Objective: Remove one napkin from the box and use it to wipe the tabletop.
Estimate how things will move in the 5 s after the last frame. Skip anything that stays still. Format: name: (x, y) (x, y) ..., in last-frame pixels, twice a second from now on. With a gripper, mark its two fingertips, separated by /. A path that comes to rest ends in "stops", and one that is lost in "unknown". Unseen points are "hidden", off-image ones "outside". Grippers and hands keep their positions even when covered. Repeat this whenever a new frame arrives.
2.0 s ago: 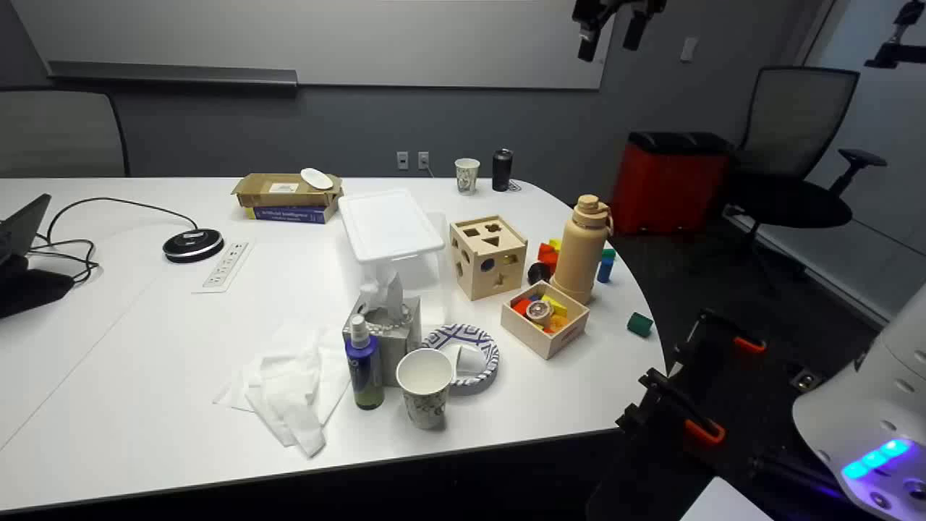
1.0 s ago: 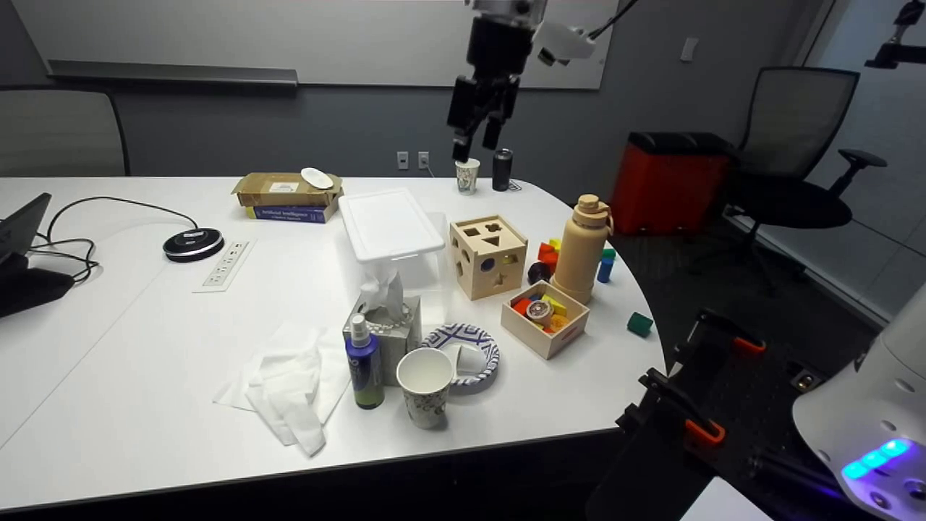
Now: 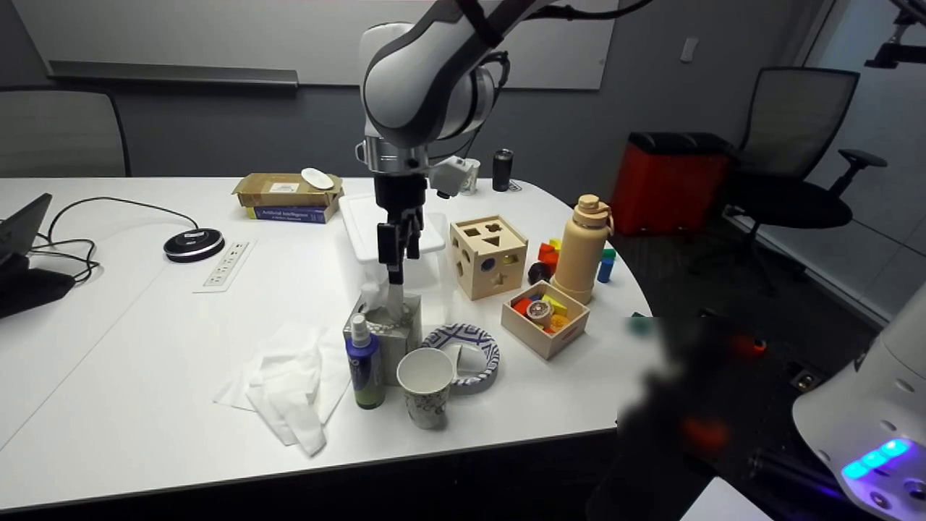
white paper napkin: (382, 297) (382, 298) (379, 299) (375, 300) (371, 288) (367, 271) (360, 221) (414, 247) (491, 303) (530, 350) (525, 362)
gripper: (411, 258)/(397, 282) (403, 279)/(396, 294) (395, 297)/(394, 298) (380, 301)/(380, 301) (371, 270)/(371, 271) (360, 238)/(360, 239) (366, 192)/(366, 193) (476, 163)/(476, 163) (523, 258)/(523, 258) (542, 329)/(542, 329) (516, 346)/(516, 346)

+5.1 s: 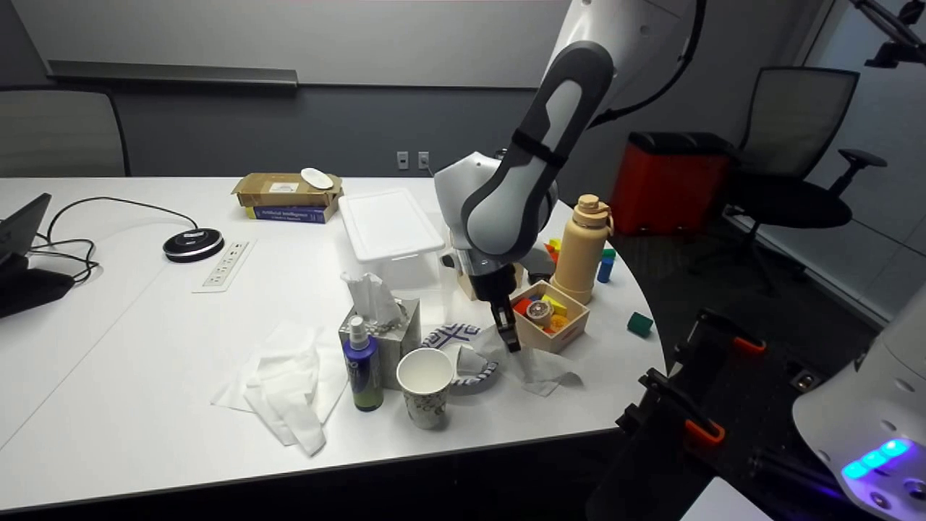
white paper napkin: (524, 363) (522, 375) (509, 386) (512, 387) (540, 378) (549, 374) (536, 393) (516, 405) (513, 398) (513, 394) (453, 394)
blue patterned paper bowl: (460, 356) (460, 356) (460, 356) (460, 356) (460, 356) (459, 356) (467, 355) (482, 351) stops
gripper: (514, 348)/(515, 349) (515, 374)/(516, 374) (502, 391)/(502, 392) (500, 393)/(501, 393) (534, 367)/(535, 367) (525, 356)/(526, 356) (508, 391)/(509, 391) (487, 408)/(487, 408) (485, 393)/(486, 394) (506, 376)/(506, 376) (447, 362)/(447, 363)

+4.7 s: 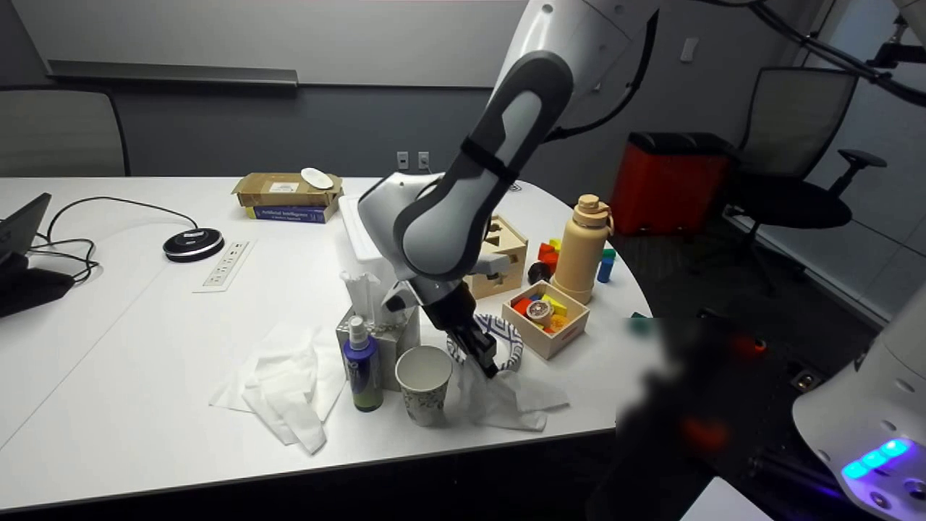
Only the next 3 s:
white paper napkin: (509, 397) (404, 392) (298, 387) (248, 372) (243, 365) (242, 361) (223, 378)
gripper: (492, 373)/(492, 374) (407, 348)/(408, 348) (316, 342)/(317, 343) (271, 343)/(271, 343) (257, 336)/(257, 336) (264, 313)/(264, 330) (280, 272)/(274, 304)

